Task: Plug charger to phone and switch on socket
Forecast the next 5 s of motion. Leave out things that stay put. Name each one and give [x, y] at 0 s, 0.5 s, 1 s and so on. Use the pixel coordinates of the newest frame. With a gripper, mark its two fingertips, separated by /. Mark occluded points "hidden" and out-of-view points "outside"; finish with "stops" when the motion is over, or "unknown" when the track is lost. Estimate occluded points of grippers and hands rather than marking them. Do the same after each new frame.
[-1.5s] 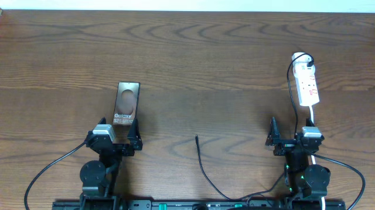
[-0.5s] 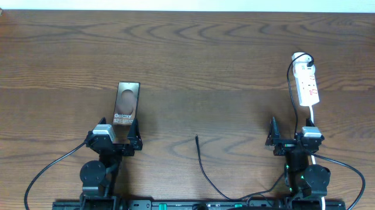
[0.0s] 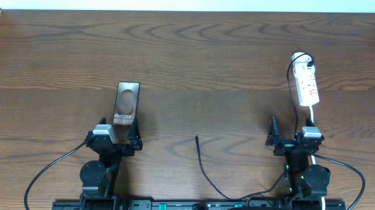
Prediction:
robot's left gripper: [106, 121]/[136, 122] [106, 121]/[136, 122] [106, 121]/[136, 122] [106, 121]/[136, 122] [91, 111]/[124, 110] [78, 51]/[115, 45] [102, 63]/[120, 59] [95, 67]/[126, 64] [105, 87]/[133, 86] [109, 100]/[136, 99] [113, 100]/[139, 101]

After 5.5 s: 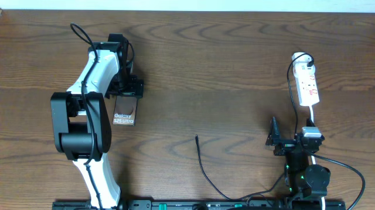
robot's left gripper: [111, 98]/[137, 98] [112, 101]/[138, 102] [112, 101]/[138, 102] [113, 105]/[138, 106] [116, 102]/[141, 103] [116, 104]/[141, 106] [116, 103]/[141, 105] [117, 101]/[142, 103] [116, 103]/[141, 107] [111, 104]/[136, 107] [110, 104]/[135, 108]

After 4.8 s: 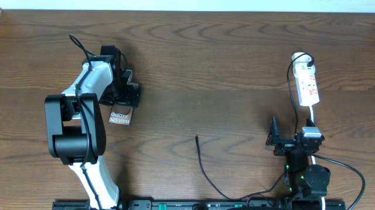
Galaxy smartphone: [124, 103] [124, 103] [122, 102] [122, 102] [121, 102] [121, 102] [122, 102] [124, 91] [139, 65] [160, 47] [158, 45]
robot's left gripper: [110, 104]/[135, 107] [110, 103]/[135, 107] [112, 102]/[133, 106] [113, 102]/[132, 106] [113, 102]/[132, 105] [114, 102]/[131, 105] [114, 102]/[131, 105] [114, 90]/[133, 93] [134, 69]/[149, 60] [163, 54]/[162, 30] [157, 54]/[153, 28]

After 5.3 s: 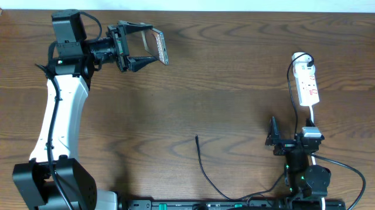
Galaxy smartphone: [155, 44] [147, 62] [146, 75] [153, 81] [156, 82] [163, 84] [166, 85] [166, 85] [166, 85] [166, 85] [170, 83]
robot's left gripper: [156, 53]/[153, 28] [144, 72]/[144, 49] [140, 85]/[143, 63] [143, 88]/[147, 67] [145, 90]/[150, 69] [157, 93]/[162, 72] [159, 93]/[164, 72] [159, 93]/[164, 71] [159, 93]/[164, 71] [159, 93]/[164, 72] [159, 95]/[166, 68]
robot's right gripper: [273, 118]/[305, 118] [269, 100]/[301, 94] [236, 52]/[243, 39] [187, 67]/[193, 72] [167, 79]/[179, 82] [163, 85]/[175, 84] [161, 90]/[167, 90] [163, 88]/[167, 88] stops

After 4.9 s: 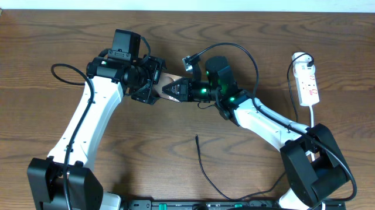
Galaxy smartphone: [166, 86] [185, 68] [188, 53] [177, 45] [173, 44] [168, 45] [164, 45] stops
robot's left gripper: [158, 95]/[165, 69] [157, 86]/[164, 60] [152, 65]/[163, 43] [155, 57]/[162, 33] [155, 45]/[160, 21] [154, 43]/[160, 20] [154, 42]/[160, 19] [155, 40]/[159, 19] [155, 38]/[158, 21] [156, 32]/[157, 27] [157, 30]/[157, 29]
robot's right gripper: [164, 89]/[164, 89] [187, 71]/[187, 71] [186, 51]/[186, 51] [177, 48]/[177, 48] [173, 49]/[173, 49] [168, 50]/[168, 50] [166, 50]/[166, 51] [164, 51]/[164, 51] [164, 51]/[163, 51] [163, 51]/[163, 51] [164, 47]/[162, 53]

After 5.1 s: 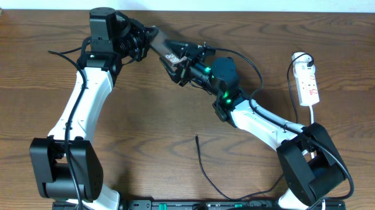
Galaxy smartphone: [164, 47] [136, 40] [104, 48] [105, 51] stops
robot's left gripper: [156, 30]/[156, 29] [119, 26]/[119, 25] [95, 27]/[95, 26] [99, 29]/[99, 28] stops
robot's right gripper: [165, 41]/[161, 58] [166, 39]/[161, 65] [179, 47]/[190, 62] [192, 77]/[219, 86] [188, 132]/[215, 135] [192, 145]/[215, 148] [188, 152]/[208, 153] [189, 154]/[205, 155] [191, 149]/[205, 150] [197, 144]/[210, 144] [198, 146]/[208, 145]

